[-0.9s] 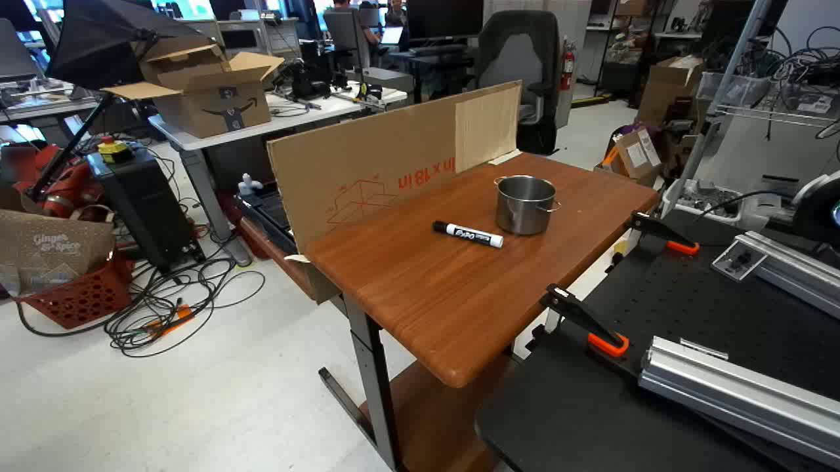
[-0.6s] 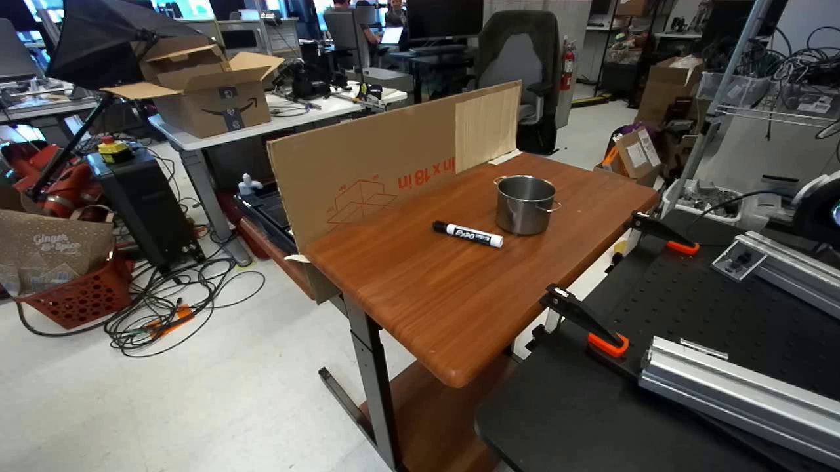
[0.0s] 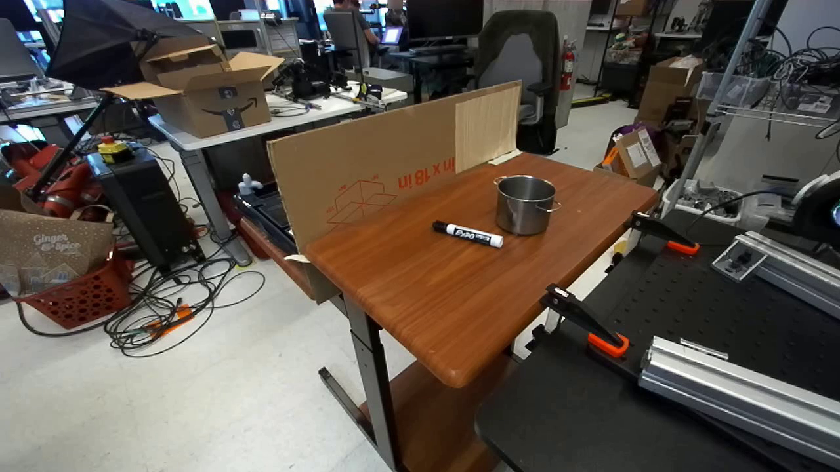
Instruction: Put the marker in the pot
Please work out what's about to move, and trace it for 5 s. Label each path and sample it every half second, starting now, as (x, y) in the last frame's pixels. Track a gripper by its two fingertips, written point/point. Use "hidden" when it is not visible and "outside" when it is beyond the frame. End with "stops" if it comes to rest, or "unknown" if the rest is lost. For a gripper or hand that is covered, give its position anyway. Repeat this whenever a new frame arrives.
gripper: outside outside outside (567, 18)/(535, 32) (566, 22)/(534, 37) (513, 71)/(481, 89) (482, 125)/(457, 145) (469, 163)/(446, 184) (473, 188)/(452, 209) (476, 214)/(455, 237) (465, 228)/(450, 244)

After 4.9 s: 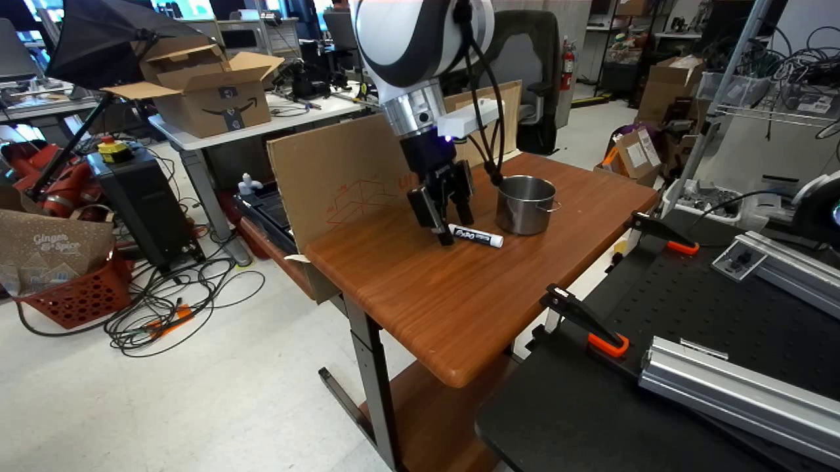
black and white Expo marker: (467, 233) (466, 237) (461, 233) (467, 206) (473, 179) (485, 155) (503, 145) (511, 158) (512, 182) (514, 186) (517, 190)
gripper: (469, 224)/(451, 244) (457, 233)/(452, 240) (452, 228)/(446, 234) (442, 206)/(435, 212) (451, 166)/(443, 171) (478, 134)/(469, 138) (500, 122)/(490, 125) (508, 140)/(498, 143) (506, 163)/(497, 166) (499, 173)/(483, 179) (505, 164)/(466, 179)

